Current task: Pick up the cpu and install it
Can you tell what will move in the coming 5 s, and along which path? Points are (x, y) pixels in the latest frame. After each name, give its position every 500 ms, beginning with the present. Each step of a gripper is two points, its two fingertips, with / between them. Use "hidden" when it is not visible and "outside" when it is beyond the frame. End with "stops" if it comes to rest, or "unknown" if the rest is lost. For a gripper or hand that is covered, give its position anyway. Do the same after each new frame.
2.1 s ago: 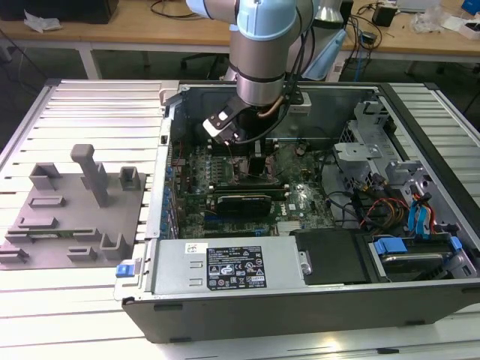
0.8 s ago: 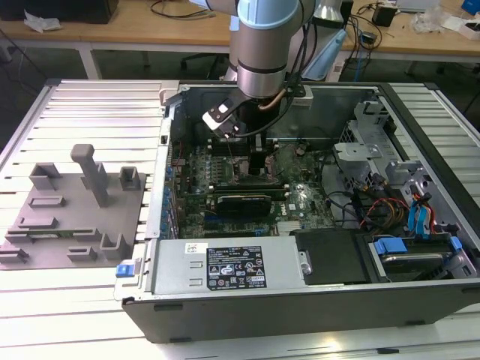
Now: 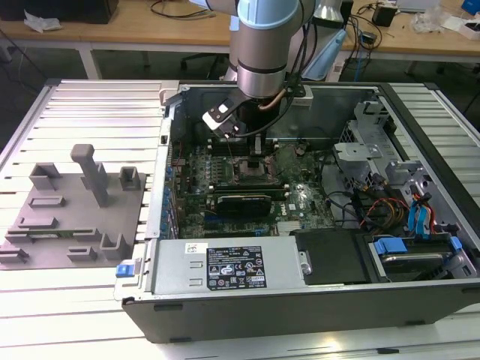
gripper: (252, 167)/(252, 167) (253, 166)/(253, 166) (253, 160)/(253, 160) (254, 155)/(254, 155) (254, 155)/(254, 155) (254, 155)/(254, 155) (254, 155)/(254, 154) (255, 146)/(255, 146) (256, 142)/(256, 142) (262, 142)/(262, 142) (266, 142)/(265, 142)

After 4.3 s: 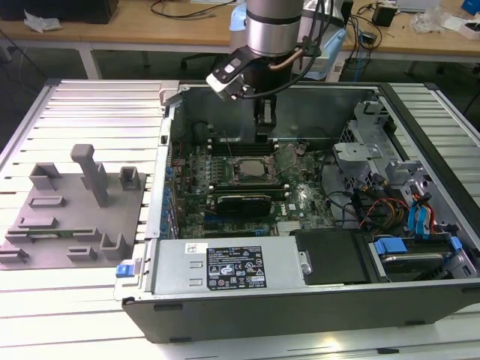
gripper: (258, 142)/(258, 142) (264, 142)/(264, 142) (267, 142)/(267, 142) (271, 142)/(271, 142) (276, 142)/(276, 142) (284, 142)/(284, 142) (295, 142)/(295, 142) (305, 142)/(305, 142) (307, 143)/(307, 142) (306, 147)/(306, 147) (304, 152)/(304, 152)

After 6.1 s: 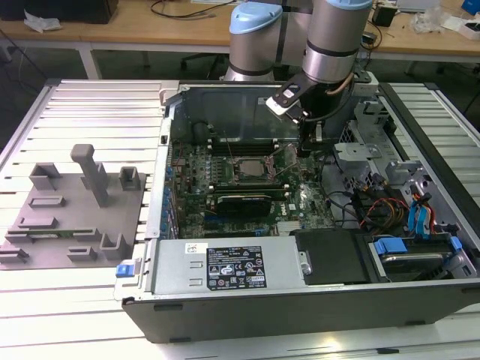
hinged metal CPU socket load plate: (284, 160) (284, 160) (283, 159) (281, 157) (277, 156) (270, 157) (256, 166) stops
gripper: (302, 157)/(302, 157) (300, 157)/(300, 157) (298, 157)/(298, 156) (293, 157)/(293, 156) (287, 156)/(287, 156) (280, 156)/(280, 156) (272, 156)/(272, 156) (257, 159)/(257, 159) stops

